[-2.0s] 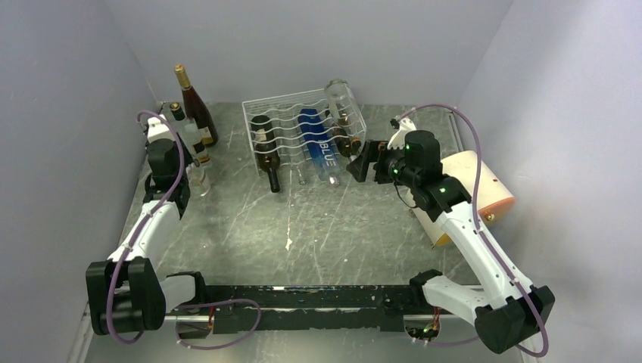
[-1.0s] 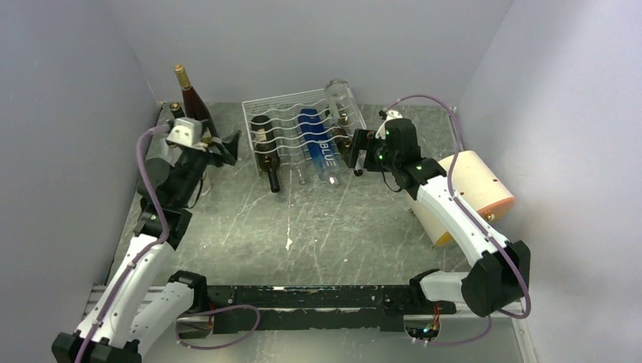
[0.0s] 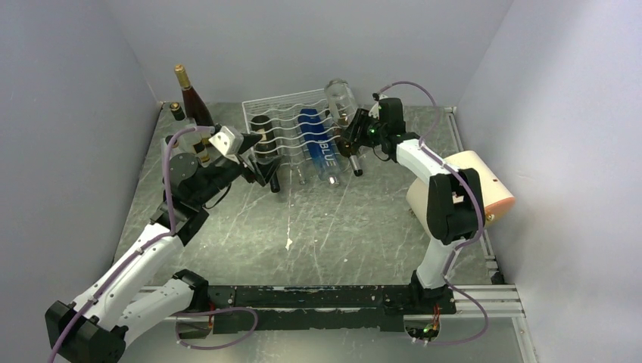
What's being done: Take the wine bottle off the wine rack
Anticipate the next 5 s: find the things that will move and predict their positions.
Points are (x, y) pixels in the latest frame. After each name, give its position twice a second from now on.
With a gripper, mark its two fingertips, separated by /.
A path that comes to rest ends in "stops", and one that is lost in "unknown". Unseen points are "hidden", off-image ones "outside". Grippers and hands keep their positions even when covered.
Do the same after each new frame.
wide clear glass bottle: (343, 108) (342, 108) (331, 117) (322, 135) (320, 157) (319, 179) (320, 200) (321, 209) (318, 215) (309, 219) (278, 222)
robot's left gripper: (264, 136)/(284, 156) (265, 137)/(285, 155) (269, 140)/(288, 157) (273, 143)/(291, 159) (281, 145)/(297, 161) (315, 170)/(325, 194) (346, 204)/(350, 229) (360, 210)/(362, 234) (358, 207)/(361, 222) (335, 200)/(341, 213) (280, 193)/(290, 199)
robot's right gripper: (342, 135)/(353, 138) (342, 134)/(348, 137) (335, 140)/(338, 145) (334, 146)/(336, 151) (339, 156)/(340, 163) (344, 190)/(348, 195) (350, 220)/(355, 223) (351, 223)/(356, 225) (348, 213)/(355, 215) (353, 174)/(369, 174) (356, 164)/(376, 166)

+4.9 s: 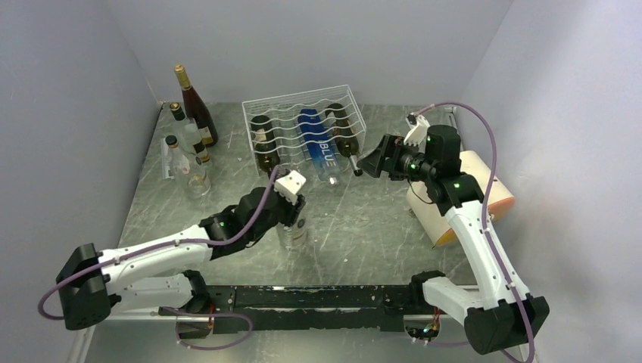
wide clear glass bottle: (293, 223) (235, 218) (189, 201) (181, 198) stops
dark green wine bottle with label: (266, 149) (266, 149) (266, 149) (266, 149) (266, 149) (266, 149) (266, 149) (266, 150) (268, 154) (275, 165) (291, 189)
robot's left gripper: (294, 193)/(305, 201) (222, 186)/(235, 187) (152, 174)/(164, 167) (154, 177)/(170, 169) (135, 168)/(166, 150) (149, 103)/(187, 103) (195, 116)/(227, 125) (202, 118)/(234, 129) (204, 119)/(235, 130) (208, 120)/(239, 131) (231, 128)/(256, 139)
robot's right gripper: (358, 163)/(378, 165) (352, 164)/(371, 167) (351, 169)/(369, 172) (348, 173)/(365, 176) (345, 176)/(361, 179) (311, 195)/(328, 197) (277, 194)/(297, 191) (262, 185)/(280, 181) (268, 184)/(277, 182) (285, 199)/(293, 198) (308, 217)/(315, 216)

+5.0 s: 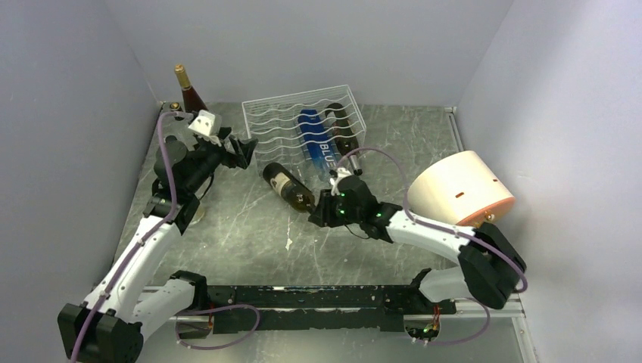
dark green wine bottle with label: (292, 191) (302, 204) (300, 218) (300, 223) (297, 226) (286, 225) (264, 211) (237, 172) (226, 143) stops
robot's left gripper: (232, 129)/(257, 140) (287, 156)/(303, 179) (327, 206)/(332, 236) (329, 216)/(331, 244) (325, 213)/(329, 236) (306, 204)/(316, 224) (275, 180)/(282, 185) (224, 129)/(233, 129) (211, 102)/(220, 101) (207, 102)/(216, 101) (202, 109)/(223, 106)
robot's right gripper: (310, 218)/(317, 217) (328, 229)/(334, 227) (330, 236)/(335, 233) (330, 238)/(335, 235) (325, 233)/(332, 229) (321, 214)/(335, 205) (352, 185)/(377, 182) (352, 188)/(377, 185) (352, 188)/(377, 185) (349, 190)/(374, 187) (343, 191)/(366, 187)

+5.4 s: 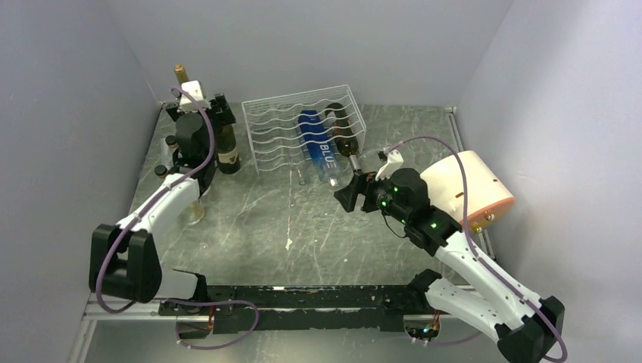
slim clear glass bottle: (293, 148) (293, 148) (293, 148) (293, 149) (293, 150) (294, 157) (296, 169) (301, 182) (305, 192) (309, 201) (306, 205)
robot's left gripper: (193, 105)/(224, 99) (179, 93)/(214, 89) (191, 99)/(229, 101) (192, 100)/(229, 102) (192, 100)/(230, 103) (189, 100)/(228, 104) (197, 100)/(234, 106) (240, 108)/(269, 125) (304, 154)/(320, 182) (319, 198)/(329, 228) (320, 198)/(325, 219)
robot's right gripper: (336, 193)/(359, 188) (315, 191)/(338, 187) (285, 179)/(308, 172) (292, 182)/(310, 175) (296, 177)/(305, 175) (300, 182)/(309, 179) (306, 195)/(314, 193) (314, 207)/(322, 205) (330, 209)/(337, 207) (331, 214)/(337, 212) (331, 218)/(337, 215)

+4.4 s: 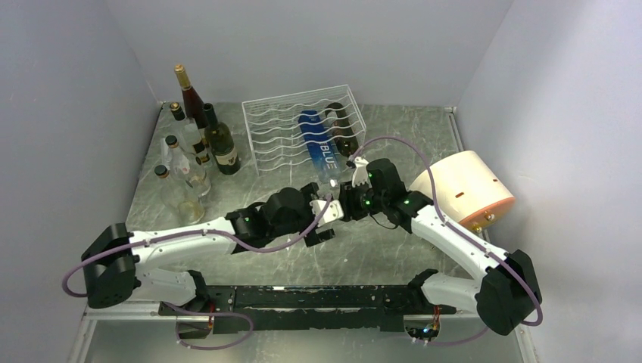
slim clear glass bottle: (309, 201) (307, 205) (294, 208) (245, 193) (227, 174) (221, 174) stops
robot's left gripper: (319, 198)/(330, 228) (320, 197)/(325, 221) (306, 191)/(314, 208) (243, 161)/(263, 166) (212, 152)/(231, 147) (209, 155)/(227, 151) (204, 161)/(231, 155) (203, 162)/(231, 150) (188, 154)/(219, 145) (216, 111)/(250, 116) (235, 125)/(265, 140)
robot's right gripper: (331, 214)/(337, 212) (331, 217)/(337, 215) (329, 202)/(346, 196) (345, 180)/(370, 176) (343, 185)/(367, 181) (341, 187)/(365, 184) (338, 189)/(361, 185) (333, 191)/(356, 187) (329, 192)/(353, 189) (325, 187)/(349, 185) (323, 185)/(340, 184)

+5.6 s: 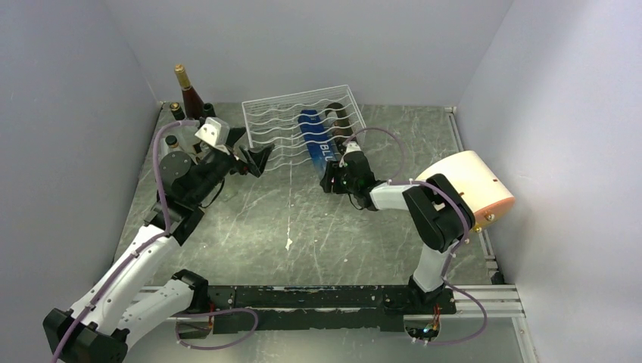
blue square bottle: (320, 146) (322, 152) (332, 167) (342, 182) (343, 191) (335, 196) (332, 196) (315, 196) (286, 199) (256, 203) (227, 207)
robot's left gripper: (246, 128)/(272, 143) (249, 129)/(274, 144) (251, 130)/(277, 144) (262, 133)/(284, 150) (320, 185)/(329, 215) (348, 197)/(345, 225) (355, 201)/(352, 223) (336, 193)/(340, 215) (299, 185)/(314, 204) (247, 179)/(268, 187) (209, 178)/(232, 178)
robot's right gripper: (321, 182)/(336, 182) (327, 187)/(335, 187) (338, 207)/(347, 206) (351, 223)/(360, 223) (356, 227)/(365, 227) (353, 231)/(362, 229) (352, 229)/(361, 227) (345, 199)/(363, 193) (363, 172)/(390, 171) (351, 169)/(378, 168) (343, 169)/(368, 167)

